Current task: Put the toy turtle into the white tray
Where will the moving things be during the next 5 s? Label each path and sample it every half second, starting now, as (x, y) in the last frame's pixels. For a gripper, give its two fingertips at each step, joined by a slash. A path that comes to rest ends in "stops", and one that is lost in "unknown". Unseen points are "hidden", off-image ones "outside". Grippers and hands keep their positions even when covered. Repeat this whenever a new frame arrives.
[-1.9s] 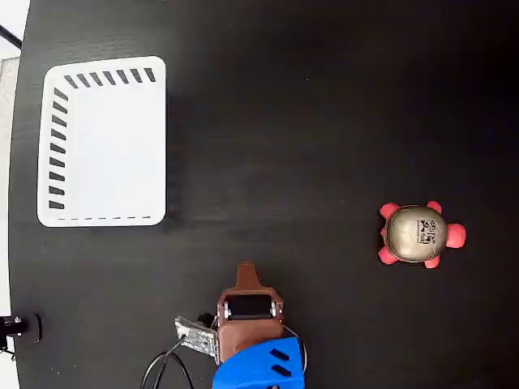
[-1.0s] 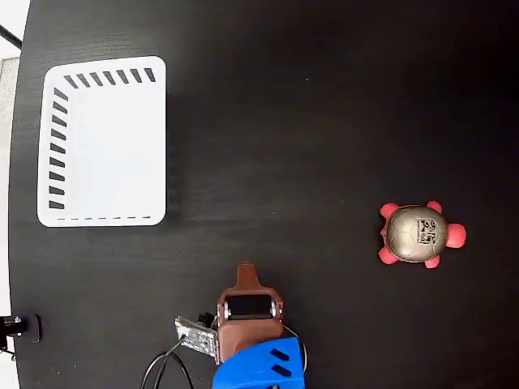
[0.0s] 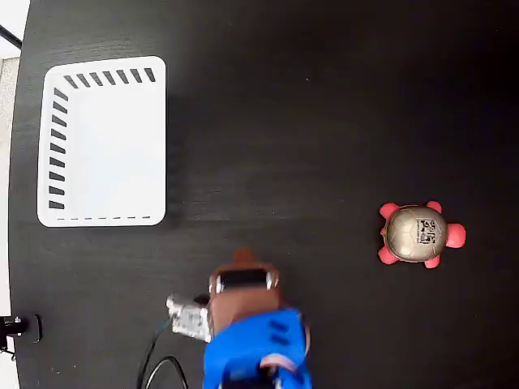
brown gripper on blue arm: (242, 250)/(243, 257) (336, 256)/(335, 262) (393, 265)/(392, 271) (421, 258)/(418, 267) (439, 229)/(427, 265) (447, 195)/(429, 263) (442, 203)/(424, 266) (429, 201)/(416, 264) (425, 199)/(412, 263) (422, 205)/(411, 262) (415, 202)/(406, 254)

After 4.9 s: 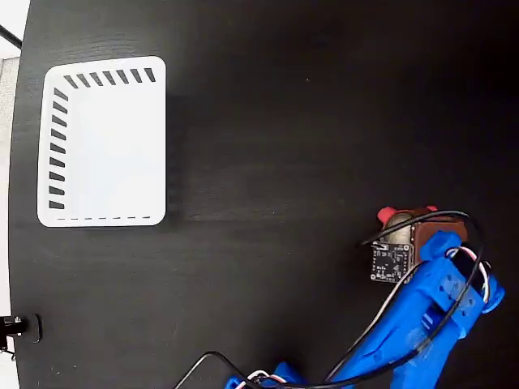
red toy turtle with gold shell: (418, 237) (400, 201) (343, 162) (189, 134) (79, 143) (92, 142) (100, 139) (101, 135) (108, 138) stops
brown gripper on blue arm: (419, 211)/(411, 263) (403, 175)/(391, 227) (344, 135)/(334, 188) (178, 106)/(188, 161) (64, 120)/(87, 169) (77, 119)/(98, 167) (85, 112)/(107, 164) (80, 95)/(106, 164) (78, 94)/(105, 163) (95, 102)/(115, 149) (157, 120)/(163, 141)

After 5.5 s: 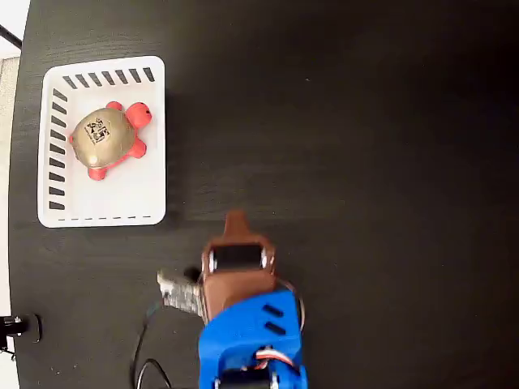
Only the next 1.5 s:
brown gripper on blue arm: (235, 211)/(236, 219) (237, 230)/(238, 237) (239, 249)/(240, 255) (241, 262)/(242, 267)

